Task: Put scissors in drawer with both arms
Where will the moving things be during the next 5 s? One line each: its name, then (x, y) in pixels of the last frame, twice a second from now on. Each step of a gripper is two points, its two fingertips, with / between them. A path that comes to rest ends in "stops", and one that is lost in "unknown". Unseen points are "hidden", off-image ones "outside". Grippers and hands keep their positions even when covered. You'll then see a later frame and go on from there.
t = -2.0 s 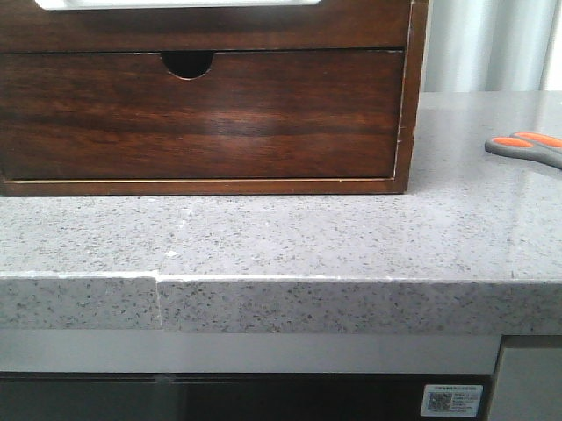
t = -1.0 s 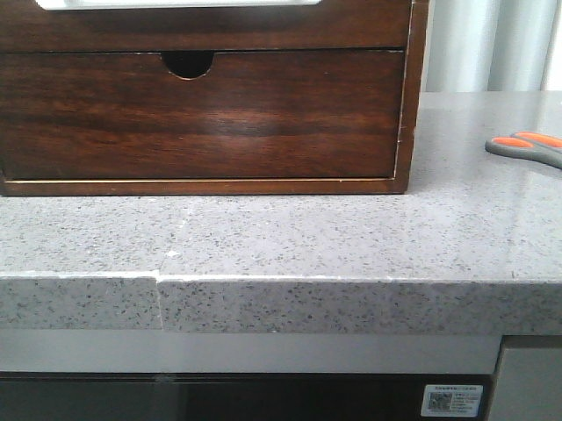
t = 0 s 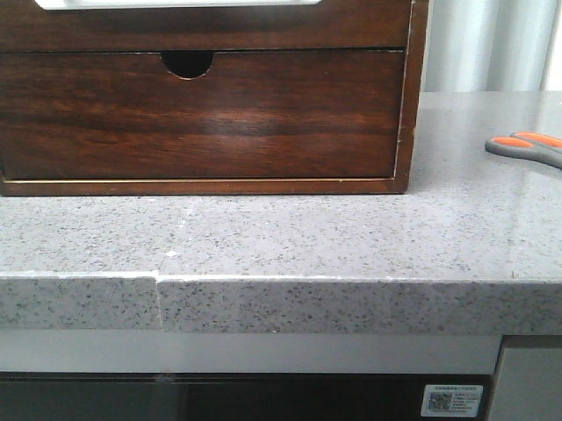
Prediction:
left gripper: outside outside outside outside outside outside (140, 7)/(140, 0) (143, 8)/(143, 0) (136, 6)/(136, 0) (95, 6)/(95, 0) (68, 10)/(69, 0)

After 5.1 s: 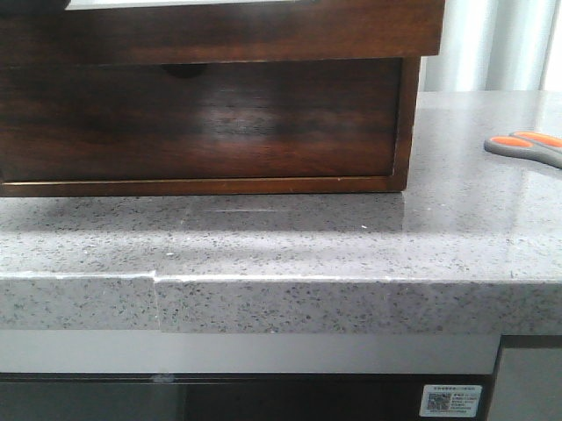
grey and orange scissors: (543, 152) (543, 152) (543, 152) (543, 152) (543, 152) (543, 152) (543, 152) (543, 152) (545, 146) (549, 137) hidden
right gripper: outside outside outside outside outside outside outside (551, 166)/(560, 157) (558, 163)/(560, 154) (560, 151)/(560, 142) outside

